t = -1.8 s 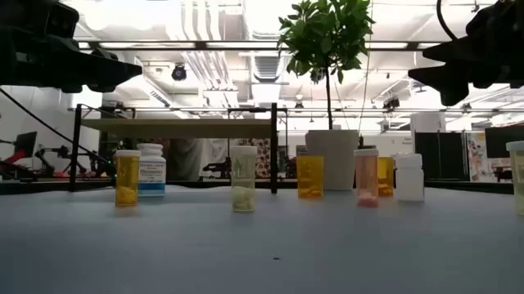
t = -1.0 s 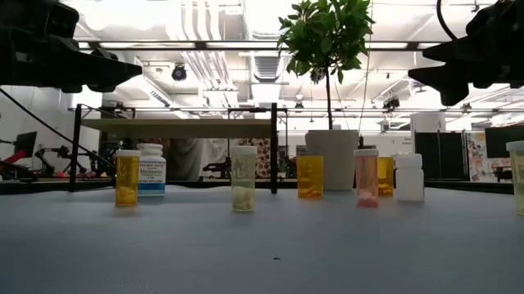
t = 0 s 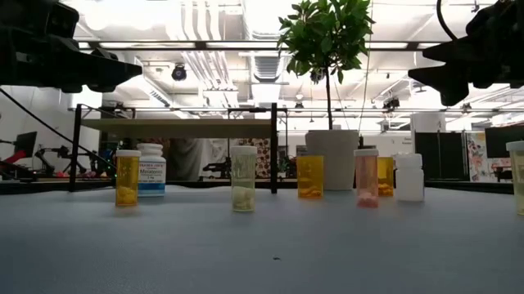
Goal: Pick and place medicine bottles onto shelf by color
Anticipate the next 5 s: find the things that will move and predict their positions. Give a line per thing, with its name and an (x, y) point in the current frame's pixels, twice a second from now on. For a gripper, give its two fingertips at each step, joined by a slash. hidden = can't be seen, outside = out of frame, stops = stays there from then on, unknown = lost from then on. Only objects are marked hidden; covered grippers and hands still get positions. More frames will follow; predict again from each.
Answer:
robot's left gripper: (138, 74)/(124, 72) (138, 74)/(124, 72) (137, 22)/(124, 8) outside outside outside outside stops
robot's right gripper: (421, 76)/(407, 90) (421, 76)/(407, 90) (418, 62)/(407, 88) (418, 62)/(407, 88) (410, 59)/(403, 85) (395, 34)/(388, 56) (360, 15)/(357, 36) (378, 80)/(378, 94) (416, 145)/(407, 146) (413, 163)/(404, 161) (416, 174)/(407, 171)

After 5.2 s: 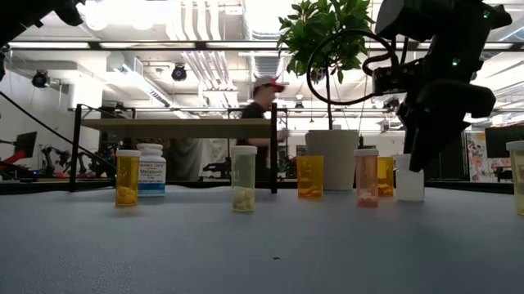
small white pill bottle: (409, 177) (409, 177) (397, 150) (317, 58) (238, 25) (241, 90) (246, 105) stops
robot's right gripper: (415, 172)/(407, 169) (410, 170)/(406, 168) (399, 144)/(396, 145) (310, 31)/(310, 42) (232, 16)/(237, 23) (237, 88)/(244, 89) (242, 99)/(249, 99) (239, 97)/(249, 97) (239, 66)/(248, 68) outside outside

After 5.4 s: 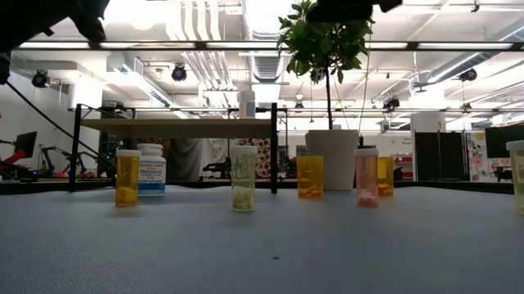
white and blue melatonin bottle: (151, 171) (151, 171) (151, 171) (151, 171) (151, 171) (151, 171) (151, 171) (153, 171) (160, 158) (173, 85) (164, 54)
robot's left gripper: outside outside outside (200, 58)/(203, 39) (150, 111)/(150, 111) (155, 124)/(153, 130) (147, 148)/(145, 157) (149, 153)/(149, 159) (155, 147)/(155, 149) (180, 68)/(174, 60) (168, 39)/(159, 40)
robot's right gripper: (321, 4)/(310, 17) outside/(332, 2) (347, 4)/(335, 12) (368, 11)/(354, 17) (370, 15)/(355, 19) (374, 9)/(359, 13) (374, 9)/(359, 13) (372, 16)/(358, 19) stops

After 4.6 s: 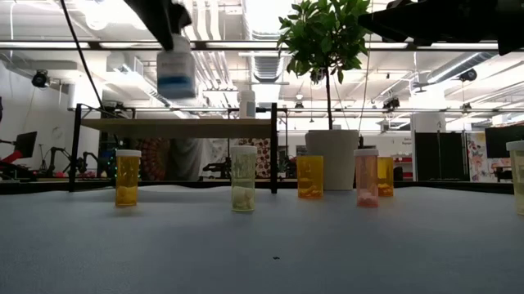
white and blue melatonin bottle: (175, 68) (161, 51) (160, 69) (147, 96) (147, 100) stops
robot's left gripper: (178, 57)/(170, 51) (164, 40)/(156, 39) (162, 60)/(155, 60) (151, 86)/(145, 86) (154, 89)/(146, 90) (153, 88)/(146, 90) (152, 88)/(145, 89) (150, 86)/(143, 88) (150, 79)/(144, 81) (182, 57)/(180, 54) (173, 102)/(173, 102)

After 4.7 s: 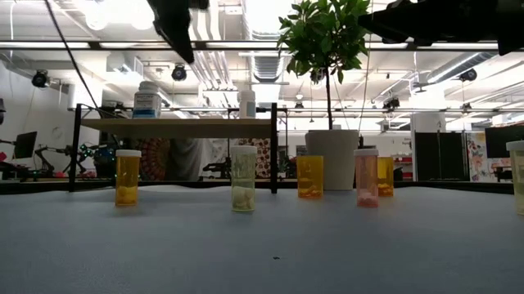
white and blue melatonin bottle: (147, 101) (147, 101) (144, 101) (137, 101) (131, 101) (128, 101) (126, 101) (124, 101) (121, 102) (119, 102) (116, 103)
robot's left gripper: (191, 69)/(192, 68) (169, 103)/(169, 103) (162, 96)/(162, 96) (152, 96)/(152, 96) (146, 97)/(146, 97) (144, 98)/(144, 98) (174, 93)/(174, 93) (146, 98)/(146, 98) (128, 104)/(128, 104) (128, 102)/(128, 102) (163, 85)/(163, 85)

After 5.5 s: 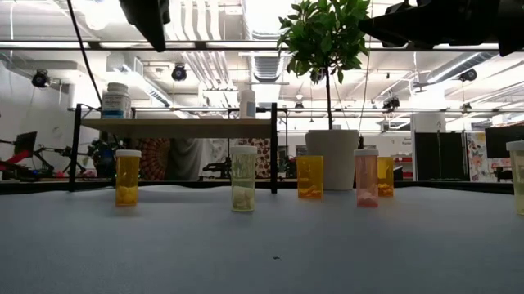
amber pill bottle with white cap: (127, 178) (127, 178) (127, 178) (130, 172) (133, 166) (139, 157) (156, 136) (173, 115) (184, 105) (184, 110) (184, 111)
robot's left gripper: (163, 53)/(163, 53) (150, 89)/(145, 84) (137, 142)/(126, 147) (132, 162)/(121, 170) (130, 163)/(124, 167) (148, 129)/(143, 129) (185, 72)/(185, 69) (183, 86)/(186, 85) (181, 107)/(184, 108) stops

